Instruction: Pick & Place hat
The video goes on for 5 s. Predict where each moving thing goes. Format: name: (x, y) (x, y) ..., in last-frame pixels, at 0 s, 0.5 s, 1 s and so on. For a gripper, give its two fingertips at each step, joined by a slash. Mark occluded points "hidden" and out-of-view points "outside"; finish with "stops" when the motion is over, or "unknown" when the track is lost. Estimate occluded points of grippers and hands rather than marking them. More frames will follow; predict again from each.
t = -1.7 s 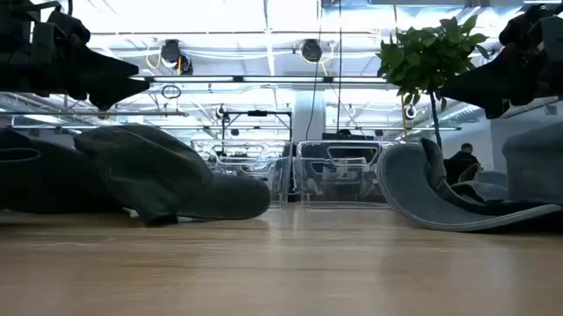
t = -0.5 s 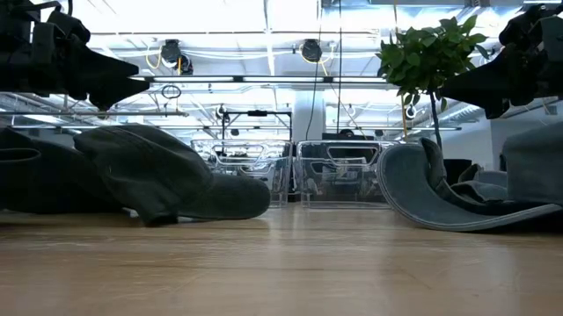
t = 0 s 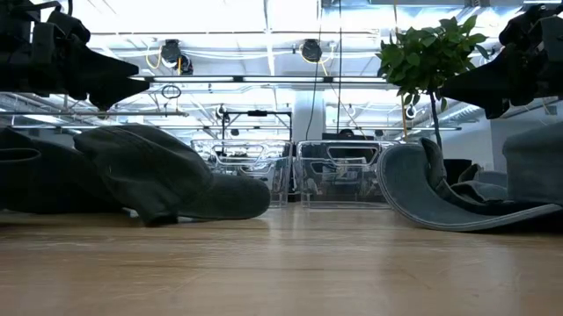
right gripper: (439, 91)/(442, 85) (439, 78)/(442, 71) (439, 66)/(442, 57) (439, 58)/(442, 49) outside outside outside outside outside outside outside

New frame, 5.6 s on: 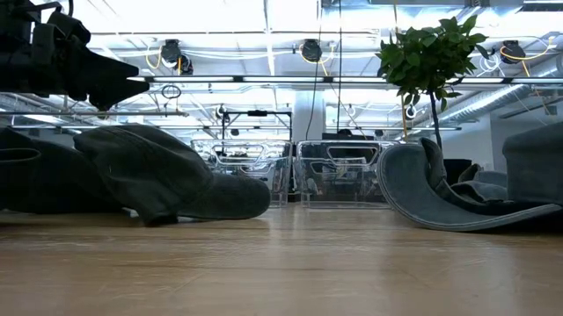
dark gray baseball cap: (540, 167) (540, 167) (540, 167) (538, 166) (535, 176) (531, 192) (545, 193) (543, 163) (522, 103) (502, 44) hidden
washed gray baseball cap: (459, 189) (459, 189) (459, 189) (459, 189) (454, 186) (445, 183) (452, 187) (458, 195) (456, 196) stops

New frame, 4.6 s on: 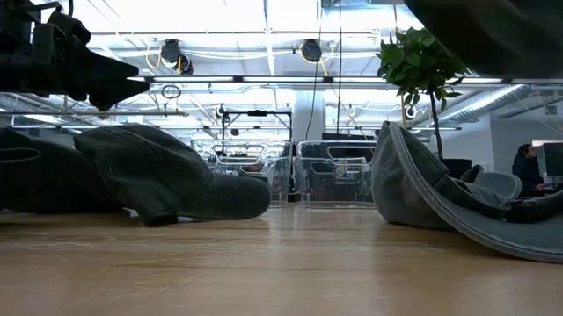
dark gray baseball cap: (498, 32) hidden hidden (270, 1) (287, 11) (288, 13) (287, 20) (285, 20) (285, 13) stops
left gripper: (150, 85)/(138, 70) (150, 85)/(138, 70) (150, 85)/(138, 70) (150, 84)/(138, 70) (150, 74)/(137, 47) (146, 52)/(130, 14) (144, 28)/(124, 1) outside outside outside outside

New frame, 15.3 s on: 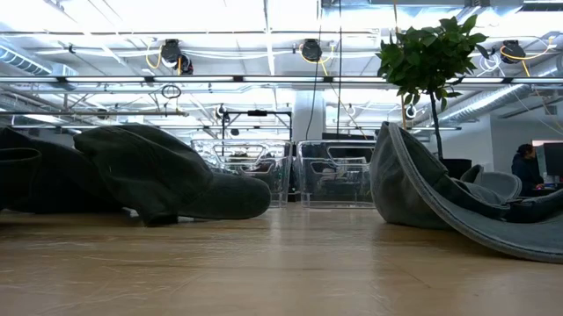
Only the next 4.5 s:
dark gray baseball cap: hidden (246, 15) (256, 42) (254, 69) (249, 100) (253, 118) (255, 134) (254, 149) (255, 154) (254, 154)
left gripper: outside outside outside outside (248, 63)/(251, 65) (257, 81)/(258, 83) (260, 97)/(260, 101) (261, 113)/(261, 117) (266, 113)/(263, 118) (269, 90)/(260, 99)

